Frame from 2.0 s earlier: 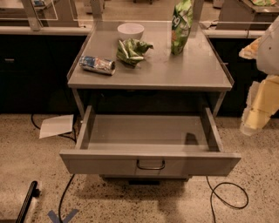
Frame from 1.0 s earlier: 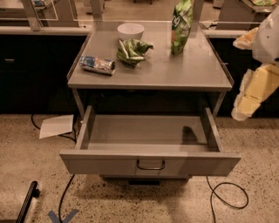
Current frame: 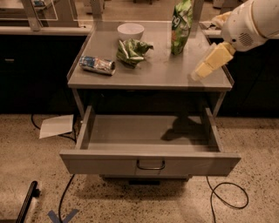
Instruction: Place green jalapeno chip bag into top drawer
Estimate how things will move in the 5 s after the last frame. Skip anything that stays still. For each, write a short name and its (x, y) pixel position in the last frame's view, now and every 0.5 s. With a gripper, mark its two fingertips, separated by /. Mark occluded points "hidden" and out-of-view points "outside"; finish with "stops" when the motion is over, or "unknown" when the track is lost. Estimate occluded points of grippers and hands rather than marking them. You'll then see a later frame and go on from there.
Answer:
robot gripper with yellow fingers: (194, 77)/(212, 21) (175, 72)/(196, 24) (163, 71)/(181, 28) (156, 77)/(178, 39) (148, 78)/(171, 49) (142, 68)/(165, 45) (137, 45)/(160, 25) (138, 41)/(162, 23) (137, 44)/(162, 25) (135, 49)/(159, 29) (131, 53)/(155, 32)

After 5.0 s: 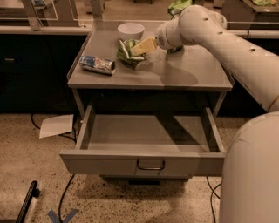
crumpled green jalapeno chip bag: (133, 52) (132, 52) (132, 53) (132, 53) (133, 51) (134, 48) (135, 47) (139, 45) (149, 40) (165, 27) (170, 36)
robot gripper with yellow fingers: (131, 53)/(155, 32) (128, 56)/(152, 35) (126, 58)/(150, 39) (125, 61)/(149, 41) (127, 59)/(146, 42) (132, 56)/(142, 44) (137, 51)/(140, 47) (141, 48)/(145, 43) (154, 37)/(157, 33) (171, 20)/(175, 16) (176, 32)/(180, 27)

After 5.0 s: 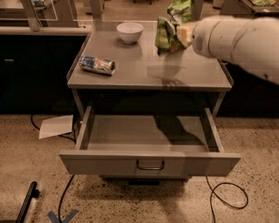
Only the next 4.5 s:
crumpled green jalapeno chip bag: (170, 36) (169, 54) (168, 60) (173, 80) (179, 103) (181, 122) (172, 132) (171, 131) (172, 131) (174, 130)
robot gripper with yellow fingers: (176, 32)/(180, 27) (173, 48)/(177, 44) (171, 55)/(175, 50) (178, 82)/(182, 77) (184, 104)/(189, 100) (185, 121)/(190, 117) (174, 130)/(177, 126) (171, 130)/(177, 125) (168, 130)/(180, 124) (166, 130)/(182, 123)

